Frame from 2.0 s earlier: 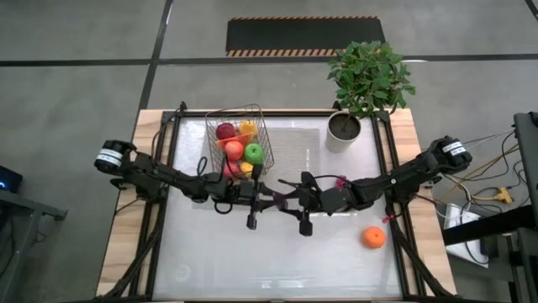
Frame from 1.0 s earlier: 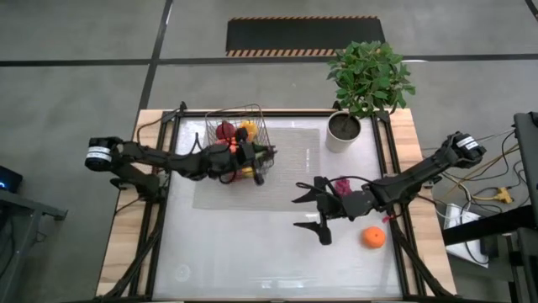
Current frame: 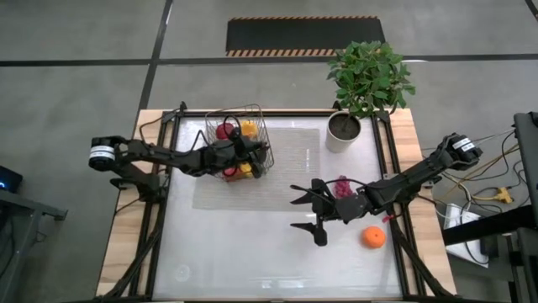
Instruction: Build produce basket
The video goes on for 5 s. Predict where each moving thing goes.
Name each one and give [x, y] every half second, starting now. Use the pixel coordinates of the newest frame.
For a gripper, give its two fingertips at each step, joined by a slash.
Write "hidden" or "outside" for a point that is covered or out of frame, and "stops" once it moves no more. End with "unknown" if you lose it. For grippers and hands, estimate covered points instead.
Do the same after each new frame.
robot's left gripper: [267, 144]/[268, 146] [264, 145]/[267, 150] [261, 144]/[265, 150] [255, 144]/[258, 151] [258, 166]/[260, 174] stops
robot's right gripper: [291, 224]/[291, 204] [291, 224]/[291, 204] [291, 224]/[291, 204] [291, 224]/[291, 204] [296, 215]/[300, 199] [310, 206]/[319, 196] [333, 200]/[346, 194] [340, 197]/[351, 192] [341, 194]/[345, 192] [341, 195]/[342, 194] [338, 199]/[346, 194]

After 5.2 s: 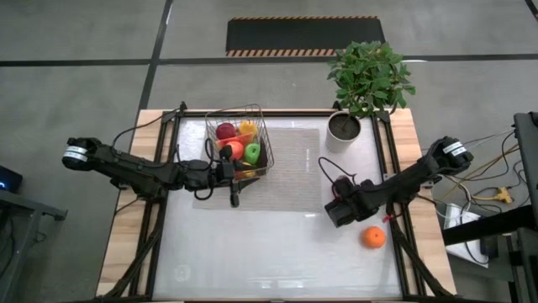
bunch of red grapes: [340, 189] [338, 191] [335, 193] [305, 203] [274, 175] [251, 150] [241, 135] stops
robot's left gripper: [258, 169]/[260, 177] [258, 169]/[260, 177] [258, 169]/[259, 177] [247, 157]/[249, 167] [233, 153]/[236, 162] [221, 148]/[224, 158] [215, 147]/[218, 156] [216, 148]/[219, 158] [217, 149]/[220, 158] [223, 152]/[225, 161] [238, 166]/[239, 174]
robot's right gripper: [338, 200]/[347, 195] [340, 199]/[343, 197] [338, 198]/[339, 198] [309, 204]/[310, 203] [279, 180]/[279, 179] [253, 148]/[253, 147] [238, 130]/[238, 129] [236, 125]/[238, 122] [240, 134]/[246, 126] [265, 163]/[268, 155] [284, 184]/[285, 181]

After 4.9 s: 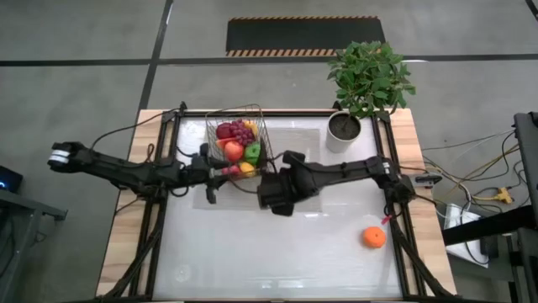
dark purple eggplant: [262, 157] [262, 157] [262, 157] [262, 157] [262, 157] [262, 157] [262, 157] [262, 161] [260, 167] stops
robot's left gripper: [236, 164]/[237, 172] [246, 172]/[248, 179] [252, 175]/[253, 182] [254, 180]/[255, 187] [254, 175]/[254, 183] [255, 169]/[255, 177] [253, 171]/[254, 175] [251, 175]/[251, 175] [245, 180]/[245, 181] [245, 182]/[245, 184] [246, 182]/[245, 187]
robot's right gripper: [282, 180]/[283, 176] [286, 198]/[287, 195] [288, 199]/[289, 196] [293, 205]/[293, 201] stops

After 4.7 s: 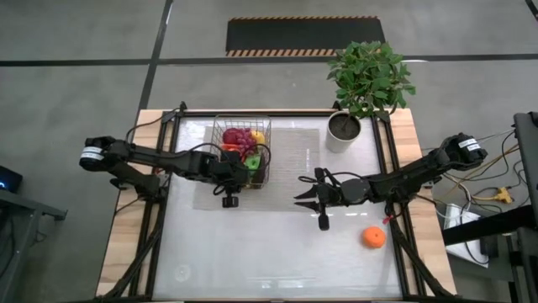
orange: [374, 237] [374, 237] [374, 237] [374, 237] [374, 237] [374, 237] [357, 233] [328, 221] [289, 201] [265, 184] [247, 171]
robot's left gripper: [246, 181]/[246, 185] [245, 183]/[245, 187] [249, 188]/[248, 193] [251, 197]/[249, 202] [251, 197]/[249, 202] [251, 197]/[249, 202] [252, 197]/[250, 202] [255, 196]/[254, 201] [256, 187]/[256, 193] [245, 176]/[245, 182] [232, 168]/[233, 174]
robot's right gripper: [294, 202]/[294, 199] [294, 204]/[294, 199] [297, 220]/[298, 210] [329, 235]/[336, 226] [361, 242]/[375, 228] [369, 246]/[382, 232] [370, 244]/[379, 234] [321, 231]/[328, 219] [288, 206]/[293, 191] [264, 196]/[267, 179] [246, 176]/[250, 161]

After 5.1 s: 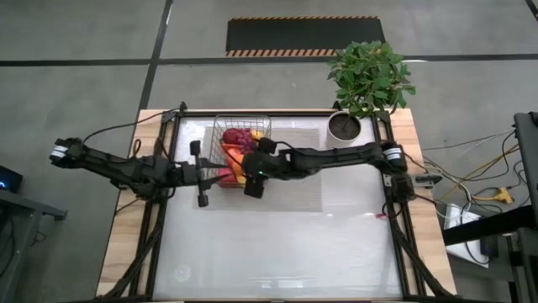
robot's left gripper: [231, 167]/[231, 173] [230, 168]/[231, 173] [231, 168]/[231, 174] [231, 168]/[232, 174] [231, 168]/[232, 174] [231, 169]/[232, 174] [231, 169]/[232, 174] [225, 170]/[226, 175] [218, 188]/[217, 194] [204, 181]/[203, 186] [205, 181]/[205, 186]
robot's right gripper: [244, 173]/[248, 159] [244, 175]/[248, 161] [244, 176]/[249, 159] [247, 173]/[252, 157] [240, 161]/[242, 156] [241, 168]/[241, 168] [242, 167]/[242, 167] [254, 176]/[254, 176] [280, 192]/[280, 192] [313, 181]/[313, 181] [332, 174]/[332, 174]

